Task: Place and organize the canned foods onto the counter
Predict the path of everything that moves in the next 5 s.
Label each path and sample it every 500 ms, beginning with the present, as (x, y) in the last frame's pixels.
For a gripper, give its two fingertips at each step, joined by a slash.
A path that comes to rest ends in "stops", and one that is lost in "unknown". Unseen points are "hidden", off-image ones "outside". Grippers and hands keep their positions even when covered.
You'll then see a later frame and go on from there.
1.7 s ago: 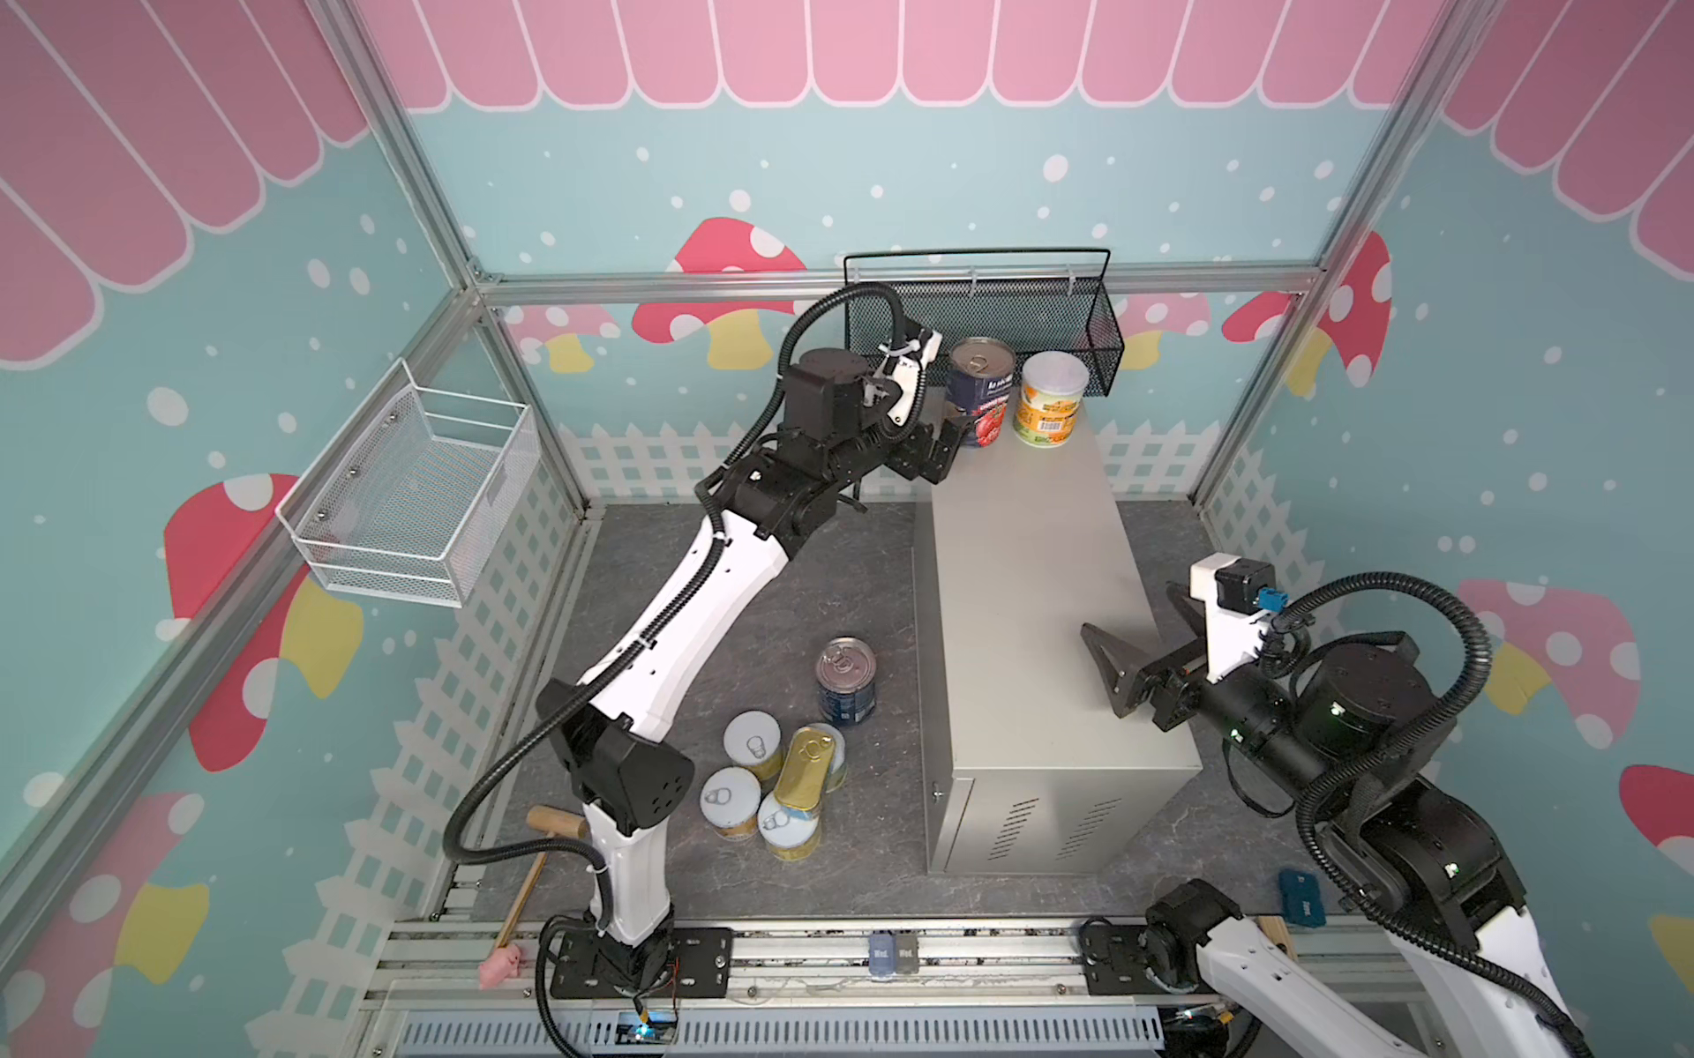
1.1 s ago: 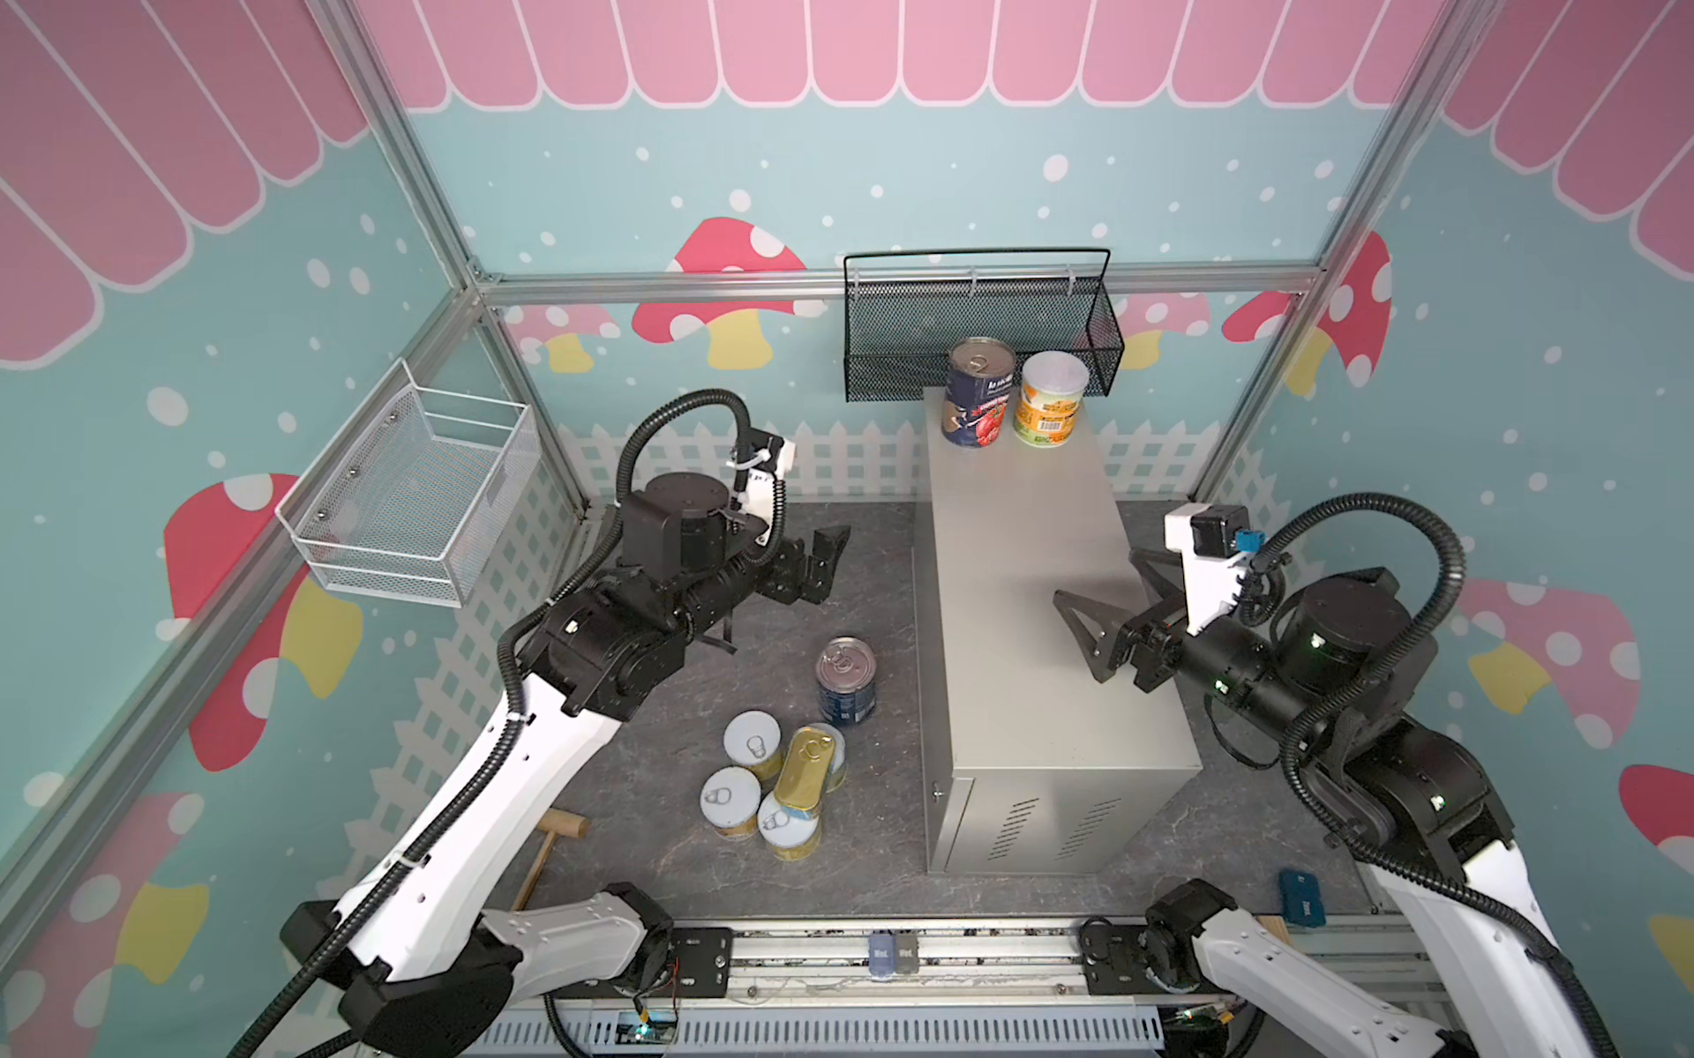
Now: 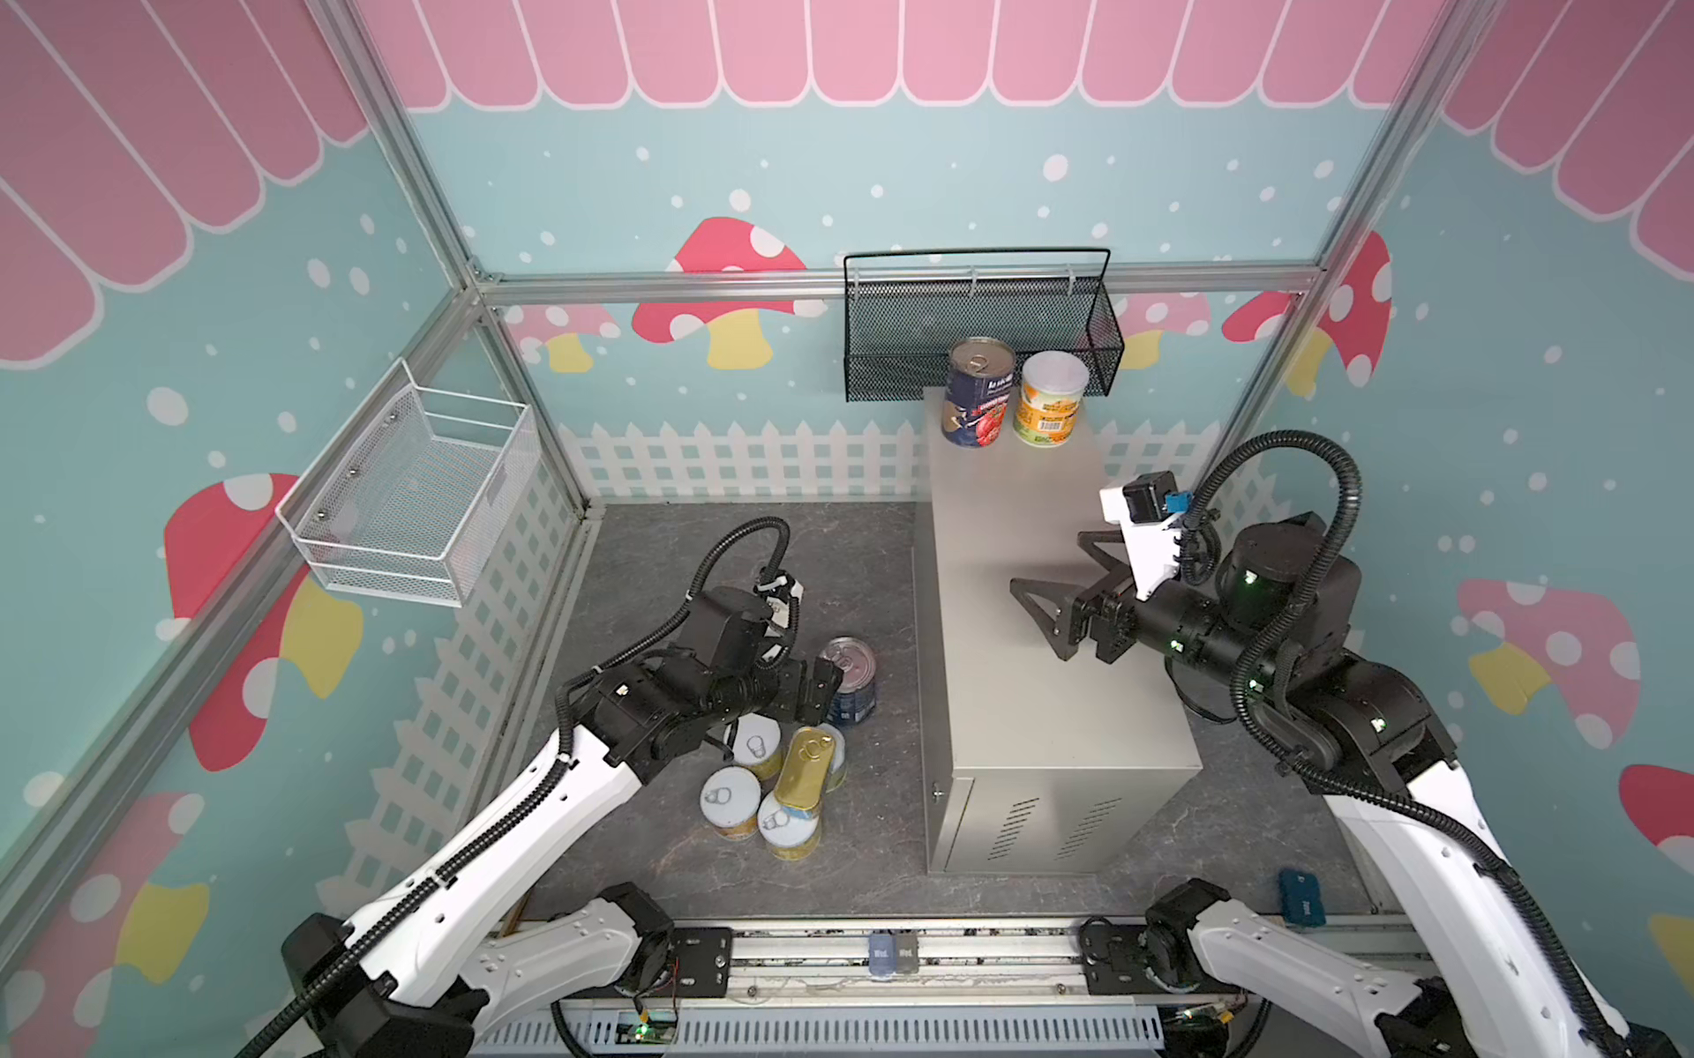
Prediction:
blue can with pinkish lid: (847, 680) (847, 680) (847, 680) (847, 680) (847, 680) (847, 680) (840, 674) (821, 641) (810, 598) (810, 586) (814, 581)
robot's left gripper: (770, 657)/(840, 676) (784, 661)/(853, 679) (802, 678)/(868, 695) (808, 675)/(874, 691) (819, 662)/(881, 677) (822, 661)/(876, 675) (815, 661)/(870, 675) (789, 612)/(847, 626) (761, 559)/(822, 578) (766, 559)/(822, 578) (777, 566)/(830, 585)
robot's right gripper: (1015, 584)/(1078, 540) (992, 559)/(1057, 514) (953, 613)/(1009, 553) (954, 618)/(1008, 553) (931, 631)/(974, 559) (932, 631)/(975, 558) (931, 630)/(975, 557) (934, 619)/(983, 549) (909, 640)/(944, 560) (831, 669)/(853, 579) (782, 633)/(816, 553)

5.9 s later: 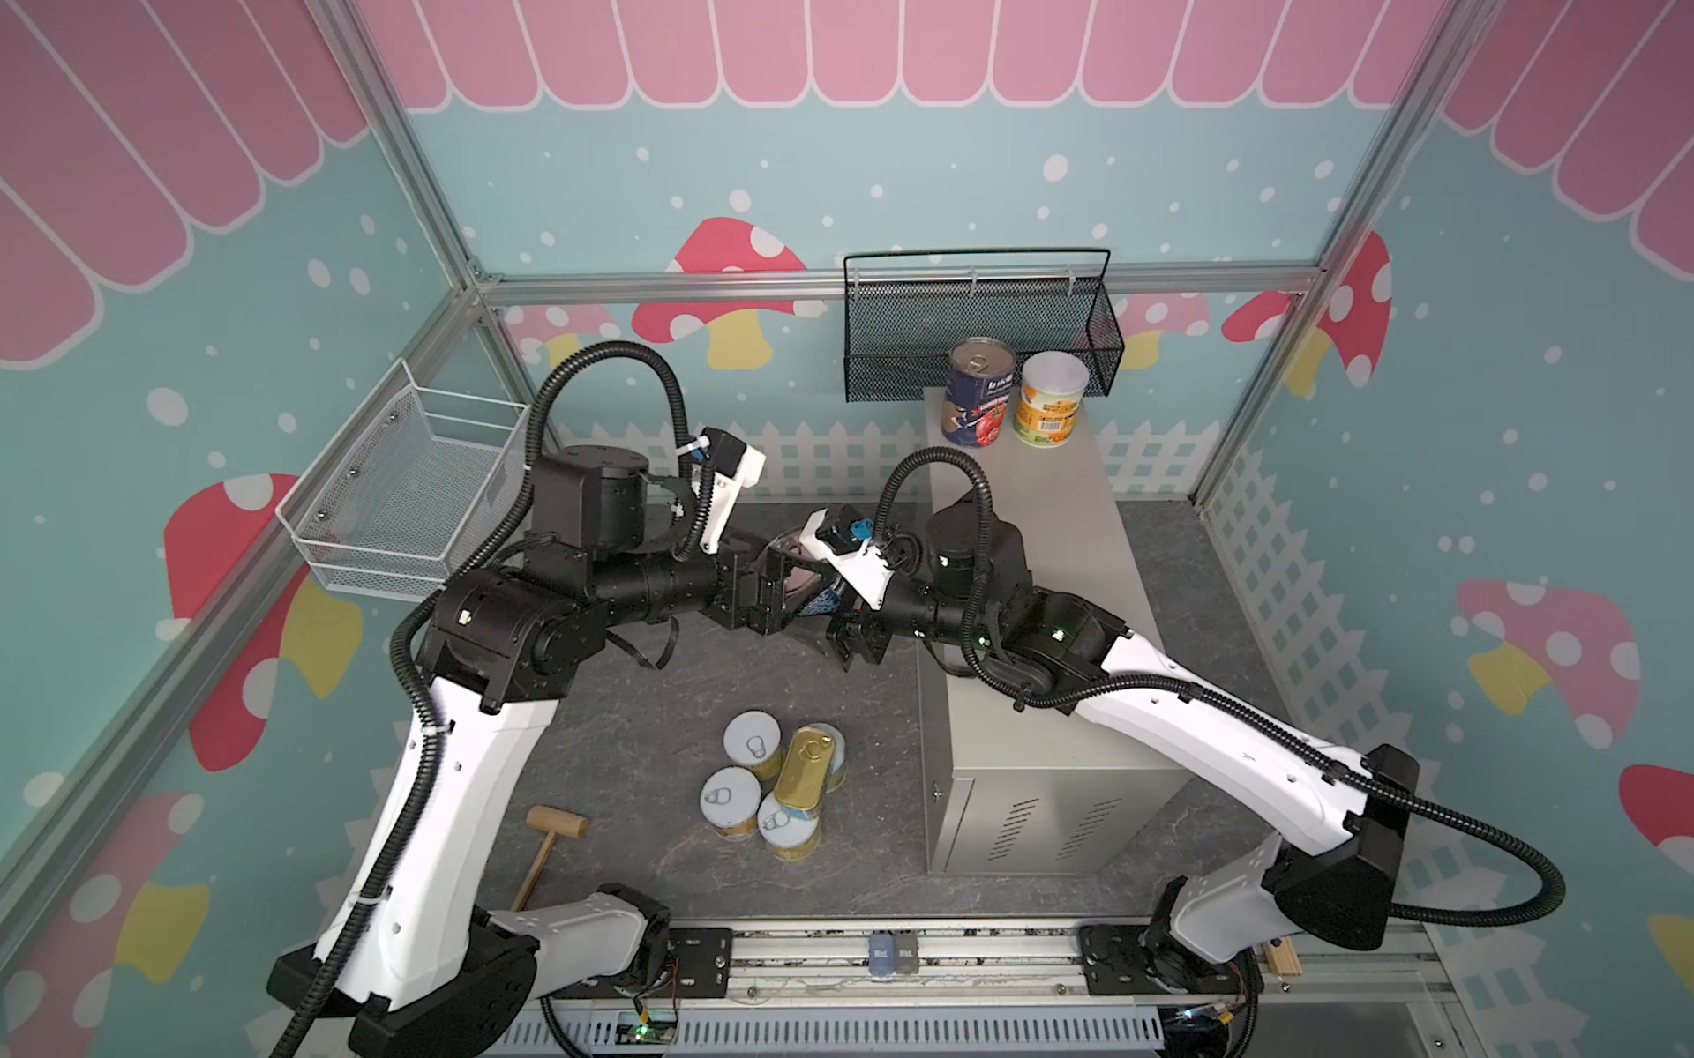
blue can with pinkish lid: (821, 571) (834, 561) (1024, 460) (1043, 495) (1075, 484) (1088, 484) (1082, 485) (1073, 468) (1067, 448) stops
robot's left gripper: (769, 547)/(831, 575) (720, 529)/(792, 567) (752, 546)/(818, 593) (809, 561)/(868, 622) (833, 562)/(890, 622) (843, 566)/(899, 628) stops
robot's right gripper: (779, 620)/(813, 552) (802, 601)/(843, 540) (972, 483)/(1040, 437) (1001, 504)/(1068, 467) (1053, 483)/(1116, 458) (1043, 479)/(1107, 444) (1061, 476)/(1127, 440) (1051, 439)/(1113, 410) (1047, 425)/(1110, 397) stops

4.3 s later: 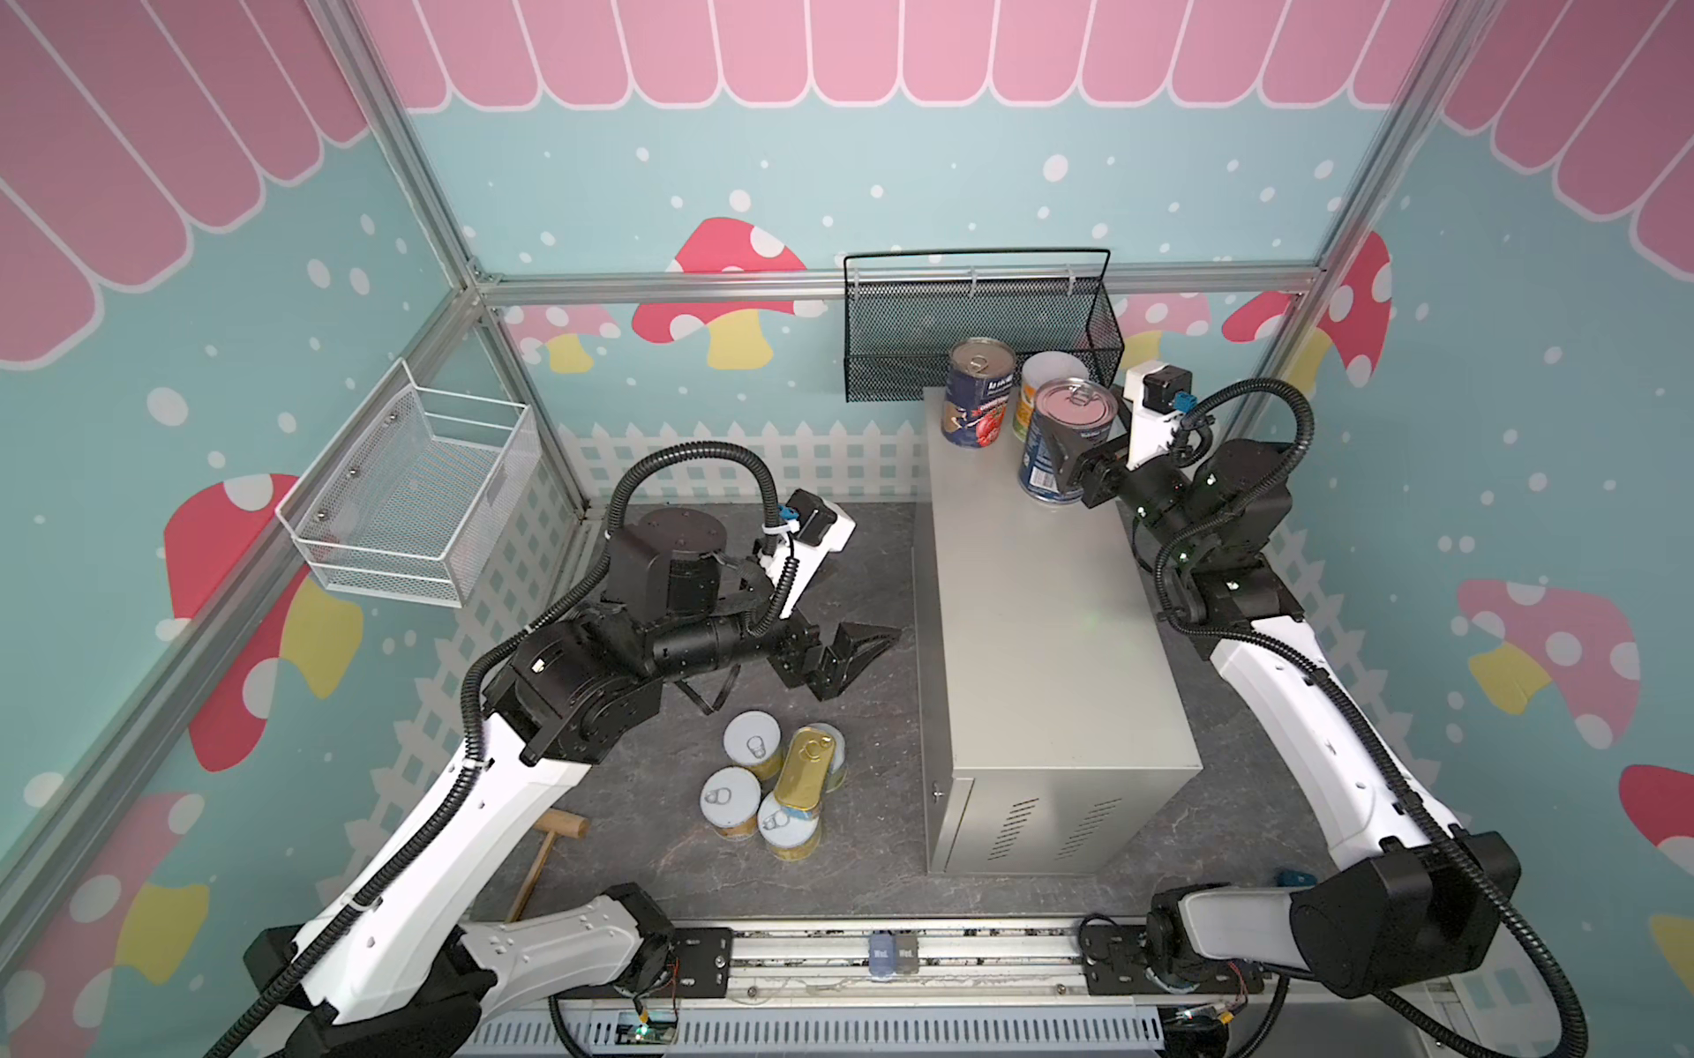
robot's left gripper: (840, 571)/(897, 635) (841, 570)/(897, 635) (844, 570)/(900, 635) (892, 567)/(947, 638) (899, 571)/(957, 643) (895, 569)/(954, 641) (894, 568)/(953, 640) (838, 580)/(909, 635) (740, 667)/(819, 683) (681, 734)/(756, 710) (705, 736)/(771, 707)
robot's right gripper: (1046, 418)/(1108, 391) (1045, 416)/(1113, 386) (1080, 428)/(1156, 396) (1132, 453)/(1201, 434) (1107, 475)/(1166, 463) (1102, 471)/(1159, 457) (1100, 470)/(1158, 456) (1111, 492)/(1182, 476) (1038, 594)/(1096, 535) (901, 689)/(935, 604) (851, 721)/(886, 632)

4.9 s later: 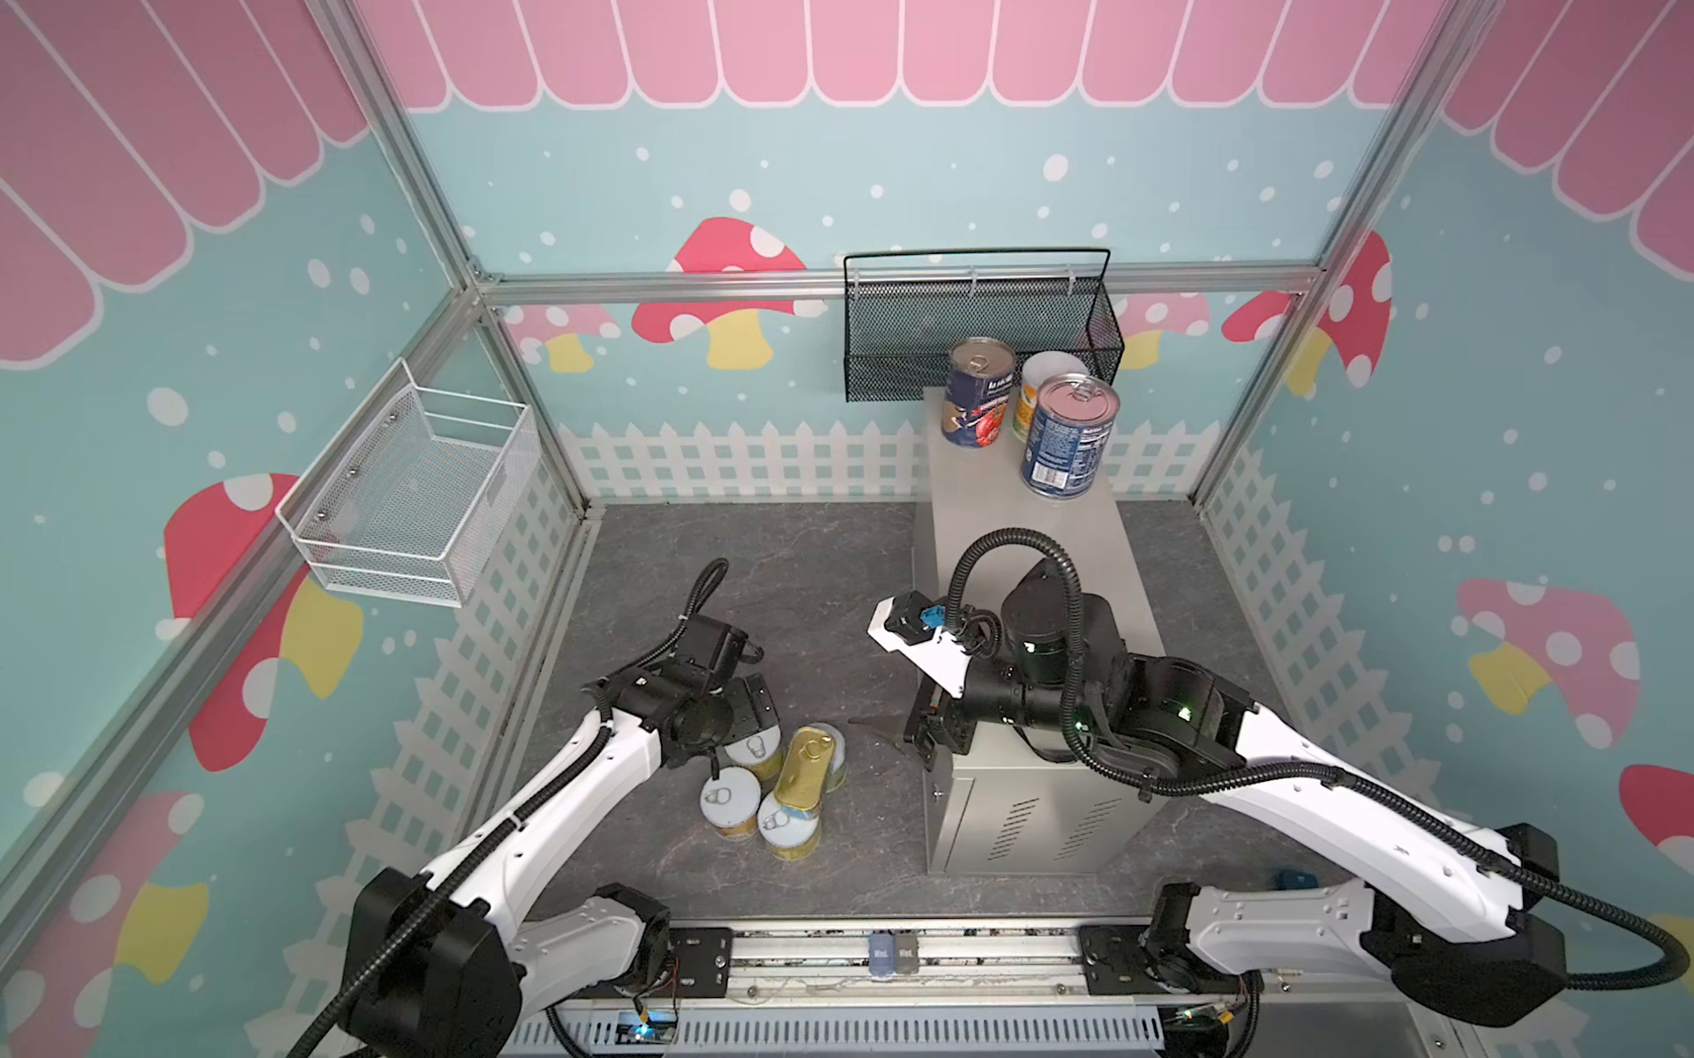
yellow can with white pull-tab lid: (754, 746) (754, 746) (754, 746) (750, 747) (744, 748) (743, 745) (742, 743) (740, 731) (728, 669) (763, 605) (855, 566)
robot's left gripper: (698, 738)/(765, 709) (715, 743)/(778, 714) (719, 745)/(777, 719) (716, 746)/(772, 722) (706, 750)/(764, 725) (707, 758)/(768, 735) (714, 754)/(769, 739) (710, 736)/(761, 725) (697, 664)/(752, 658) (725, 595)/(780, 598) (820, 554)/(870, 573)
robot's right gripper: (854, 720)/(888, 632) (850, 720)/(885, 631) (829, 720)/(862, 634) (842, 727)/(872, 640) (846, 725)/(874, 637) (847, 721)/(875, 633) (844, 722)/(873, 633) (841, 723)/(868, 635) (844, 716)/(872, 625) (876, 662)/(927, 574) (966, 649)/(1034, 569)

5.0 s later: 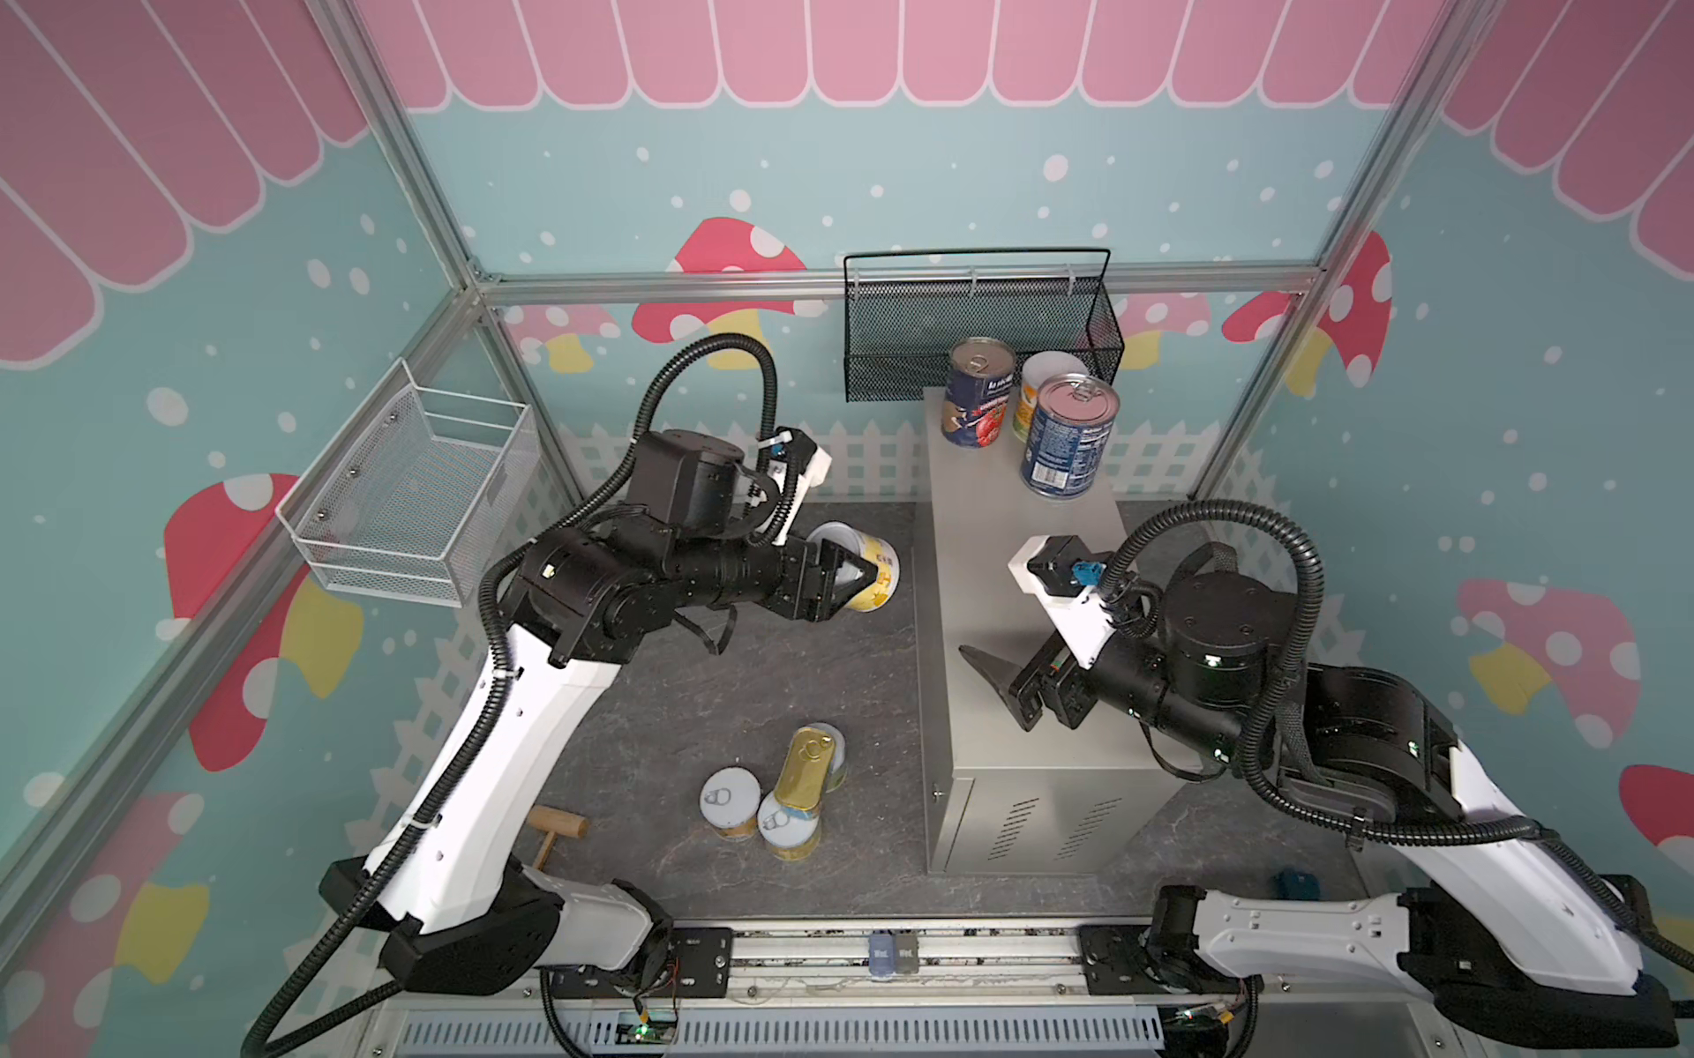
yellow can with white pull-tab lid: (855, 566) (910, 568) (955, 567) (975, 562) (986, 561) (968, 579) (950, 596) (940, 606) (952, 606) (983, 610) (993, 627)
robot's left gripper: (820, 554)/(870, 573) (898, 561)/(948, 590) (926, 544)/(977, 574) (955, 535)/(1005, 565) (958, 540)/(1007, 572) (926, 574)/(971, 611) (919, 581)/(962, 621) (919, 583)/(961, 623) (920, 579)/(963, 619) (924, 563)/(979, 625) (952, 576)/(993, 645)
robot's right gripper: (966, 649)/(1034, 569) (1002, 687)/(1066, 607) (1002, 686)/(1068, 609) (1014, 659)/(1093, 595) (1001, 660)/(1078, 591) (971, 654)/(1043, 581) (924, 657)/(986, 575) (925, 644)/(970, 582) (927, 640)/(971, 578) (964, 646)/(1016, 592) (970, 669)/(1017, 615)

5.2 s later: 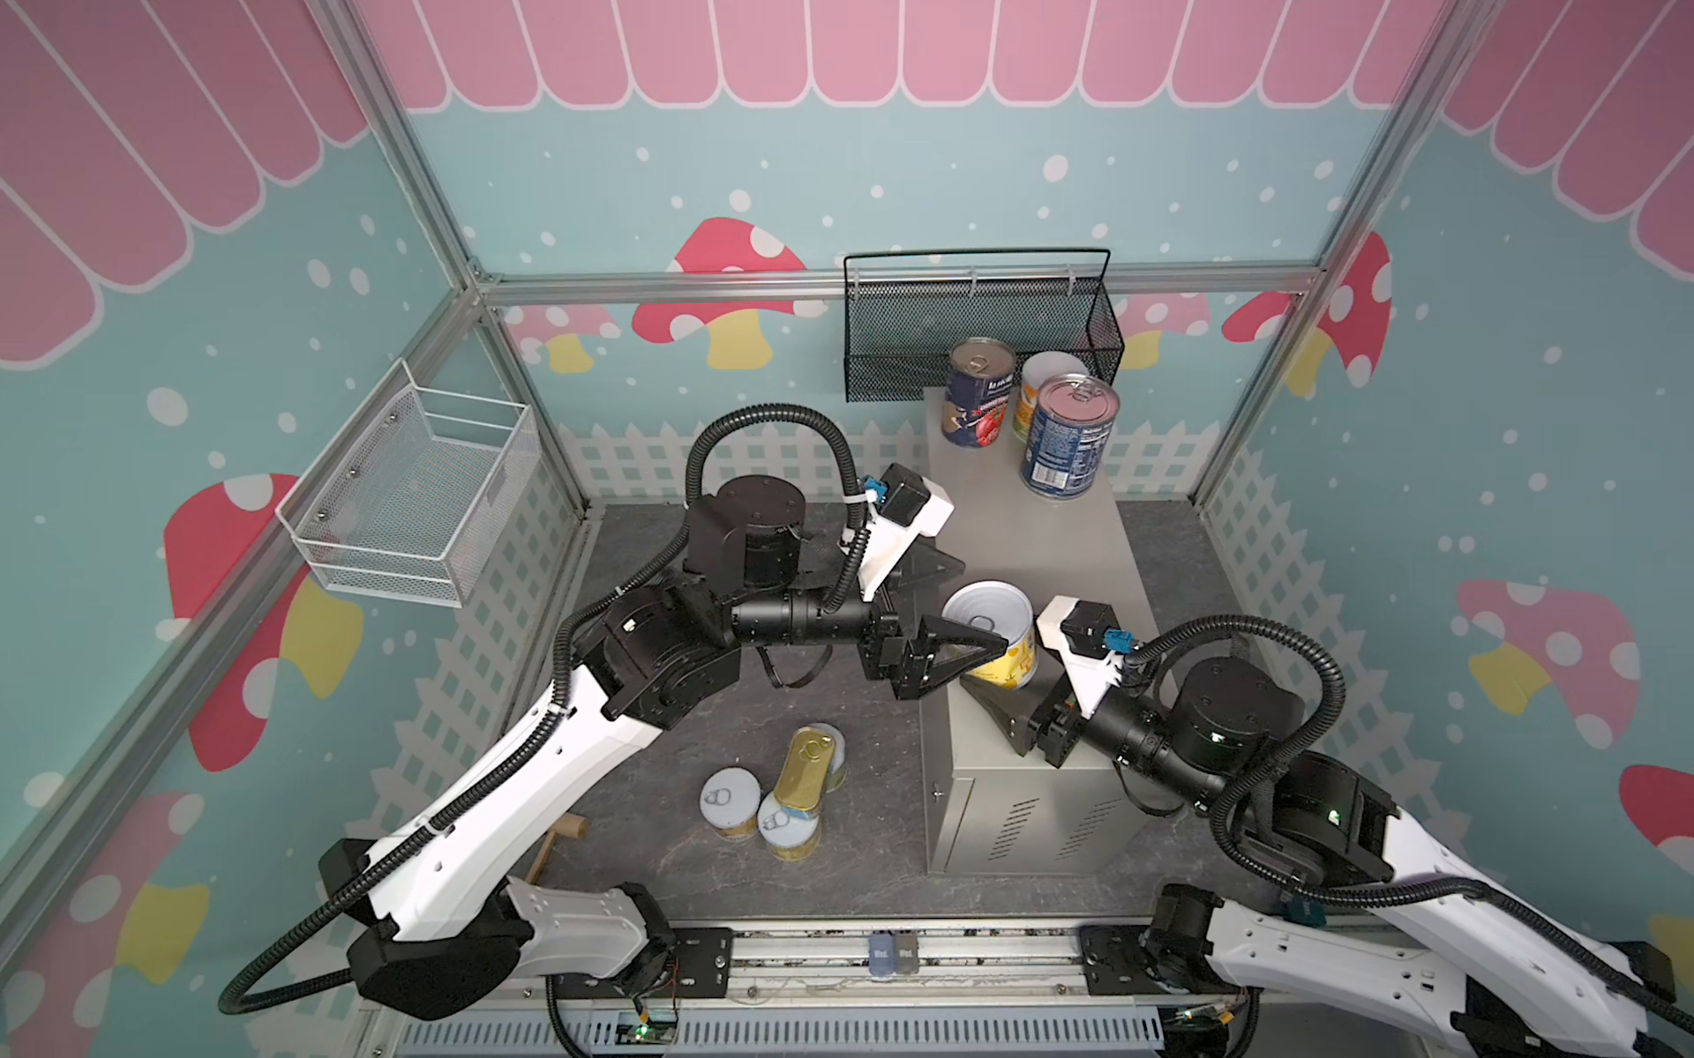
yellow can with white pull-tab lid: (990, 635) (990, 632) (985, 635) (994, 629) (998, 627) (995, 627) (1003, 617) (1001, 569) (990, 529) (982, 502) (981, 501)
robot's left gripper: (965, 573)/(1002, 647) (976, 580)/(1012, 657) (958, 568)/(1004, 644) (969, 579)/(1008, 658) (983, 584)/(1018, 664) (997, 590)/(1023, 651) (1004, 582)/(1033, 634) (991, 533)/(1035, 578) (971, 486)/(1017, 519) (968, 468)/(1013, 500) (955, 485)/(1014, 528)
robot's right gripper: (966, 675)/(1011, 620) (967, 677)/(1009, 623) (964, 679)/(1004, 624) (972, 677)/(1010, 619) (971, 676)/(1008, 617) (971, 676)/(1009, 617) (984, 665)/(1043, 597) (1114, 622)/(1202, 580) (1108, 641)/(1199, 599) (1101, 646)/(1190, 602) (1067, 648)/(1154, 602)

